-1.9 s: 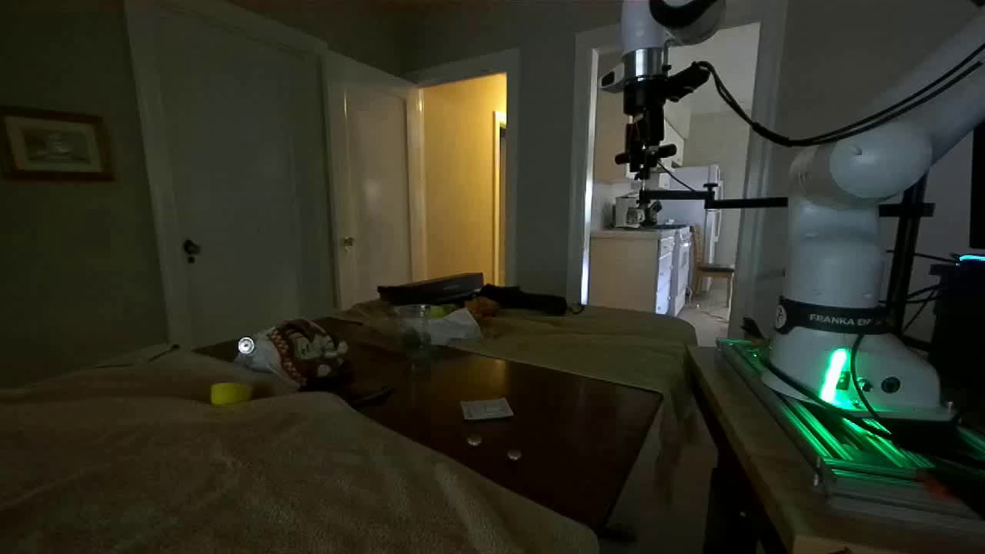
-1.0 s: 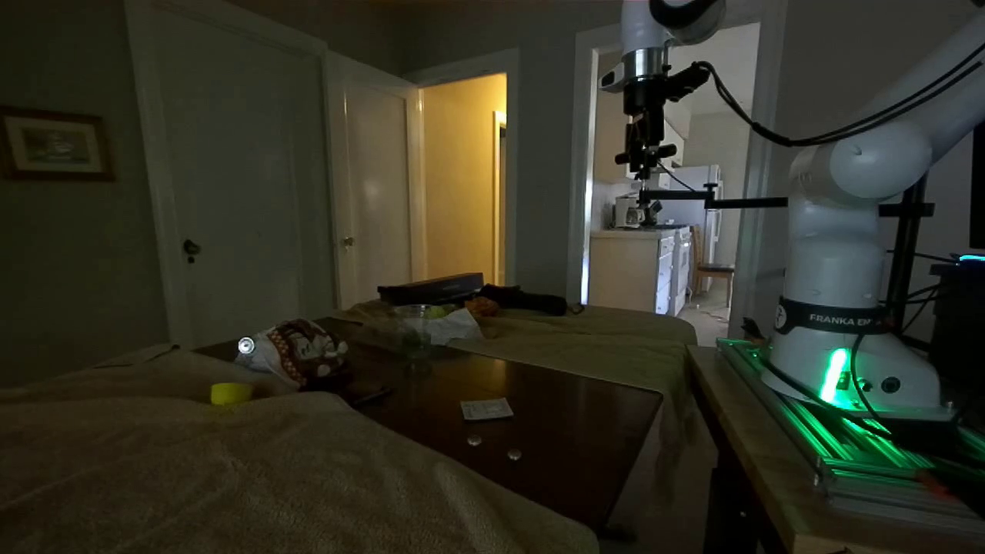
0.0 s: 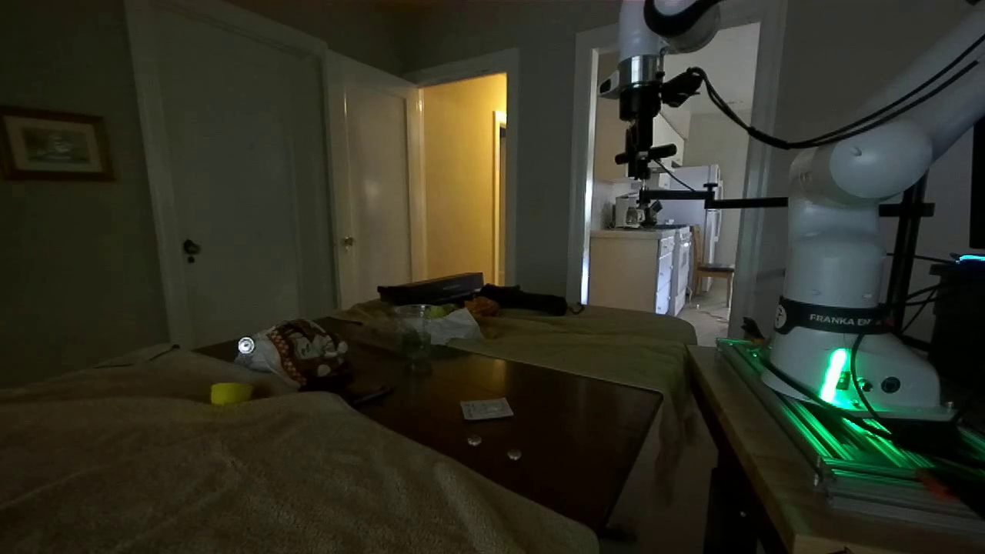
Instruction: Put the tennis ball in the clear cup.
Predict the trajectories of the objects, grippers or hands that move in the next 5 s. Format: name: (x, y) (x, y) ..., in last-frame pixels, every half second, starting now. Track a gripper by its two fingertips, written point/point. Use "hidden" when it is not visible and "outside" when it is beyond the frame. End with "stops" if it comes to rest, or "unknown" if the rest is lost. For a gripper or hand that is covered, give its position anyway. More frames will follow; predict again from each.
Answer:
gripper: (633, 177)/(640, 174) (606, 185)/(603, 183) (578, 190)/(571, 188) (550, 192)/(545, 192) (539, 190)/(535, 190) (539, 194)/(534, 195) (529, 220)/(519, 222) (499, 237)/(488, 238) (474, 242)/(462, 243) (462, 250)/(448, 250) (462, 261)/(448, 261)

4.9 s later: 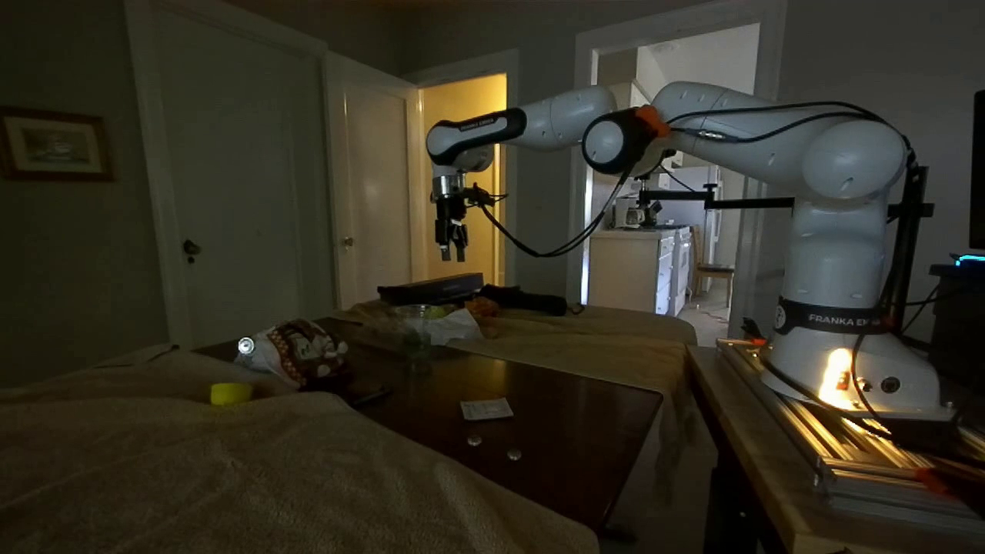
gripper: (462, 261)/(448, 261) (463, 262)/(449, 262) (473, 273)/(458, 275) (478, 283)/(464, 288) (468, 280)/(454, 286) (467, 280)/(454, 286) (458, 279)/(451, 288) (442, 285)/(441, 295) (427, 279)/(427, 291) (426, 280)/(419, 290) (430, 289)/(423, 299)

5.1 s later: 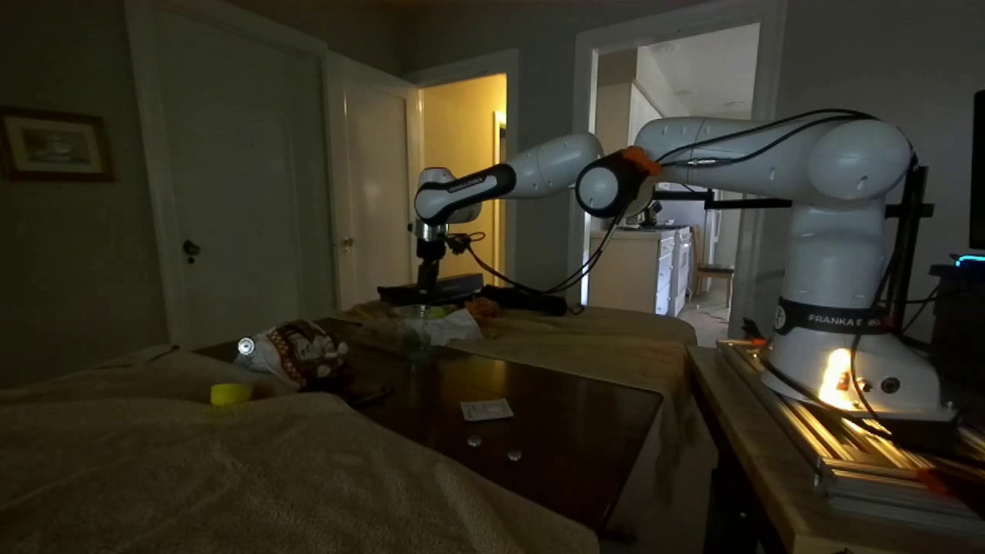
yellow-green tennis ball: (437, 314) (437, 314) (437, 314) (437, 314) (437, 314) (437, 314) (431, 308) (423, 301) (409, 291) (401, 282) (399, 274)
gripper: (431, 290)/(424, 300) (441, 295)/(431, 304) (448, 300)/(434, 309) (449, 307)/(435, 317) (446, 308)/(434, 318) (443, 311)/(432, 321) (441, 315)/(433, 322) (433, 302)/(425, 310) (412, 285)/(407, 293) (392, 277)/(392, 285) (394, 271)/(391, 279)

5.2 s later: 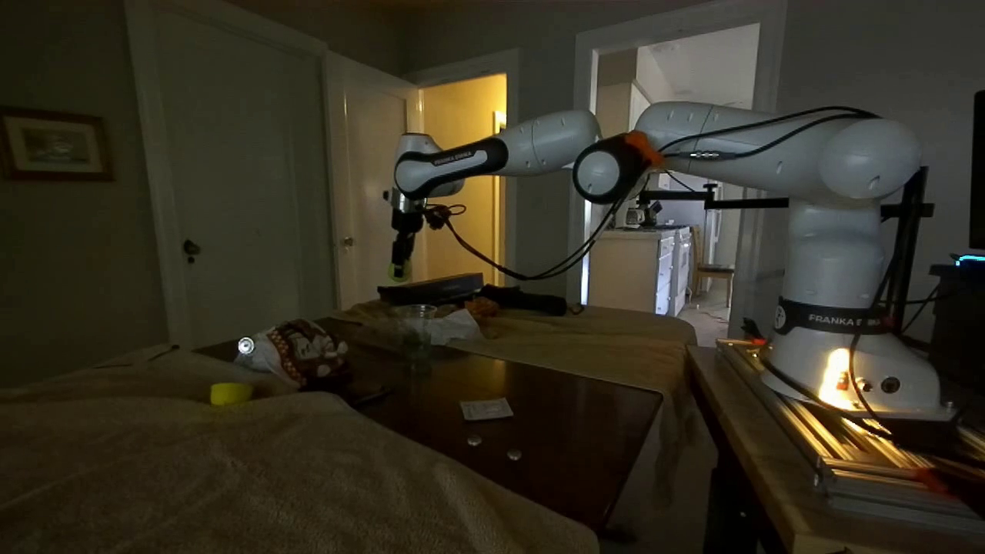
yellow-green tennis ball: (399, 271) (410, 268) (413, 266) (410, 266) (391, 272) (378, 272) (369, 268) (360, 264) (341, 247) (319, 226) (322, 224)
gripper: (404, 268)/(398, 276) (415, 264)/(405, 272) (418, 263)/(407, 270) (416, 263)/(405, 270) (405, 270)/(392, 277) (378, 269)/(365, 276) (366, 261)/(355, 267) (365, 261)/(355, 267) (357, 254)/(346, 260) (325, 223)/(311, 227) (331, 223)/(314, 226)

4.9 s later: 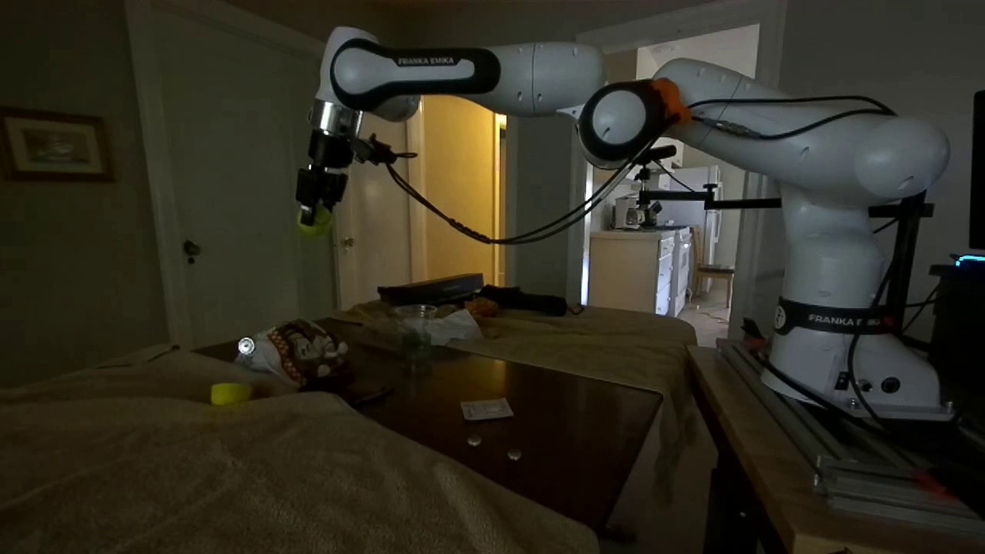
yellow-green tennis ball: (314, 222) (344, 230) (360, 236) (354, 234) (342, 226) (329, 217) (332, 212) (331, 211) (335, 214) (341, 217) (373, 224)
gripper: (324, 220)/(308, 223) (356, 229)/(336, 233) (372, 235)/(350, 239) (372, 237)/(349, 241) (361, 239)/(338, 243) (345, 220)/(319, 222) (347, 213)/(315, 214) (350, 212)/(319, 213) (355, 216)/(326, 217) (355, 217)/(327, 218) (388, 224)/(360, 229)

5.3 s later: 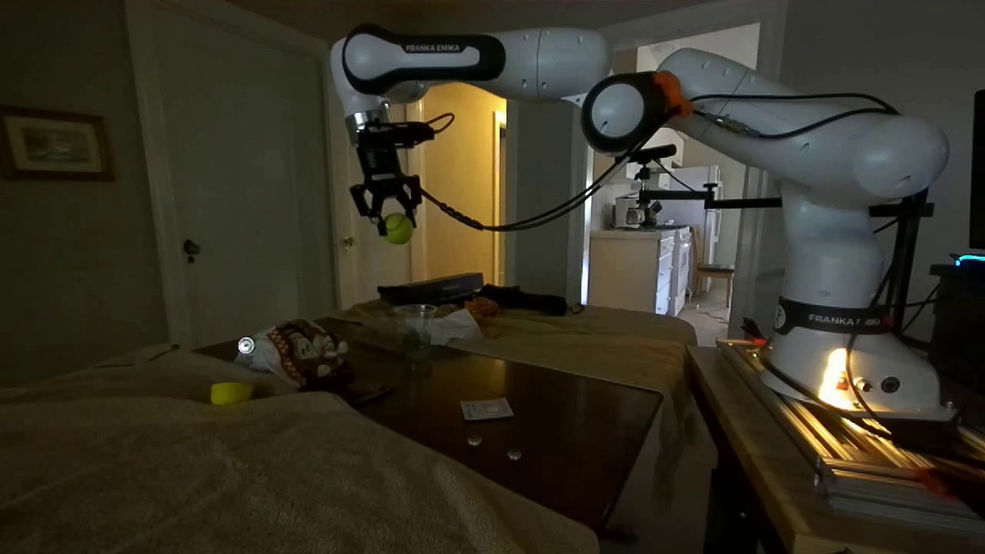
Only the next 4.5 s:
yellow-green tennis ball: (397, 229) (402, 249) (406, 268) (403, 273) (405, 282) (411, 296) (416, 309) (415, 321) (414, 332) (414, 342)
gripper: (412, 228)/(386, 235) (429, 240)/(403, 250) (421, 265)/(396, 272) (417, 271)/(392, 278) (419, 280)/(394, 287) (426, 296)/(402, 305) (430, 306)/(406, 315) (433, 299)/(399, 309) (419, 273)/(383, 281) (393, 258)/(361, 263)

